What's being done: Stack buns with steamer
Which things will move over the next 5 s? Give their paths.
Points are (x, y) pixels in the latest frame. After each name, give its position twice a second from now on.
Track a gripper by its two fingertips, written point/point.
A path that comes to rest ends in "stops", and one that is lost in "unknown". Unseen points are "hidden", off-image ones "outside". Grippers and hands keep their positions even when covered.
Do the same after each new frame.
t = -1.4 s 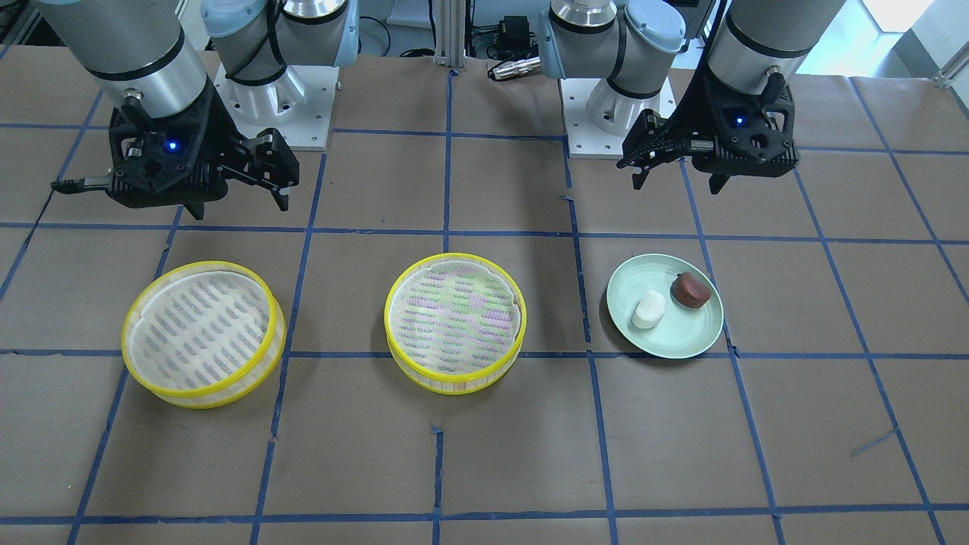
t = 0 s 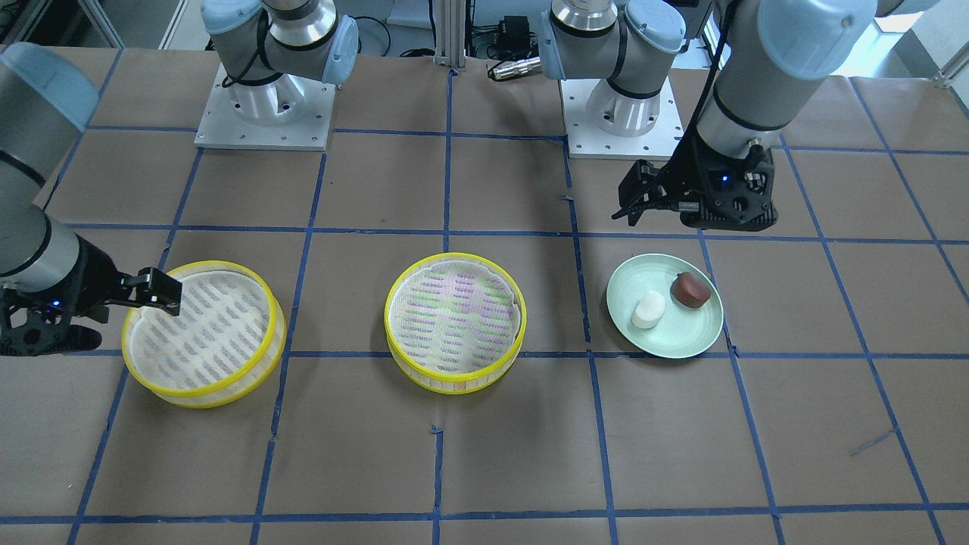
yellow-rimmed steamer tray: (203, 333) (202, 331) (202, 329) (197, 325) (204, 320) (241, 316) (277, 312) (282, 312) (294, 312) (357, 310) (411, 309)
white bun: (648, 310) hidden hidden hidden hidden hidden hidden hidden (492, 325) stops
robot's left gripper: (698, 225)/(633, 222) (686, 295)/(628, 294) (671, 314)/(617, 313) (668, 307)/(622, 308) (656, 309)/(649, 309) (619, 285)/(614, 286) (510, 295)/(506, 296) (495, 310)/(466, 315) (528, 311)/(473, 318) (672, 300)/(614, 296) (714, 280)/(663, 276)
robot's right gripper: (178, 308)/(112, 314) (145, 333)/(87, 341) (140, 335)/(122, 337) (126, 335)/(121, 336) (143, 326)/(137, 327) (203, 321)/(198, 322) (209, 320)/(203, 321) (208, 321)/(203, 322) (208, 321)/(203, 322) (249, 318)/(243, 318) (350, 305)/(345, 305)

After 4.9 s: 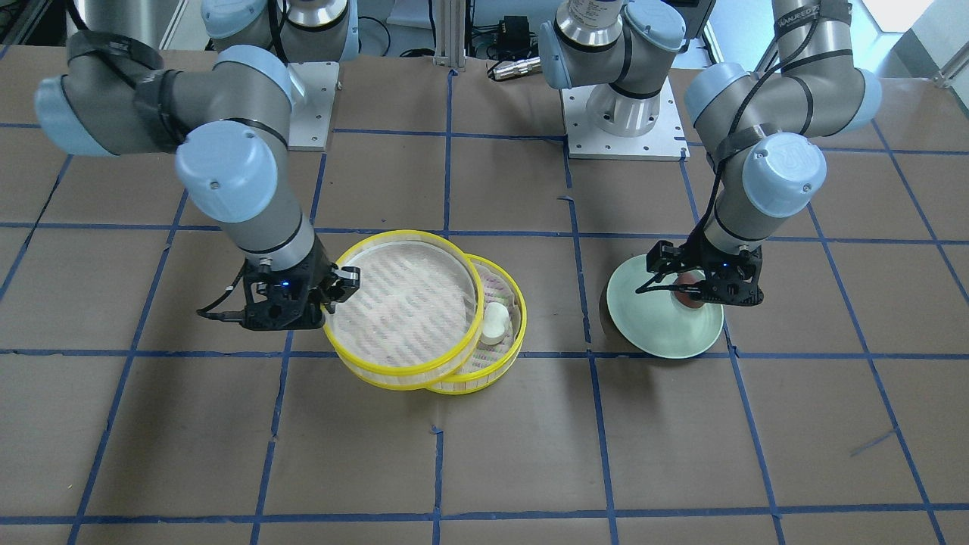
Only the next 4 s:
yellow-rimmed steamer tray: (404, 309) (430, 310) (454, 310) stops
brown bun: (690, 289) (690, 289) (690, 289) (671, 284) (653, 279) (588, 293) (492, 320) (450, 330) (428, 336)
robot's left gripper: (709, 283)/(657, 278) (713, 281)/(667, 279) (696, 282)/(681, 282) (710, 286)/(706, 286) (680, 271)/(674, 271) (589, 274)/(584, 274) (479, 312)/(474, 312) (474, 311)/(440, 316) (562, 313)/(497, 310)
robot's right gripper: (330, 307)/(324, 307) (379, 306)/(374, 306) (382, 305)/(377, 305) (385, 300)/(380, 299) (384, 296)/(379, 296) (395, 299)/(349, 296) (338, 261)/(270, 252) (267, 189)/(191, 175) (254, 171)/(171, 163)

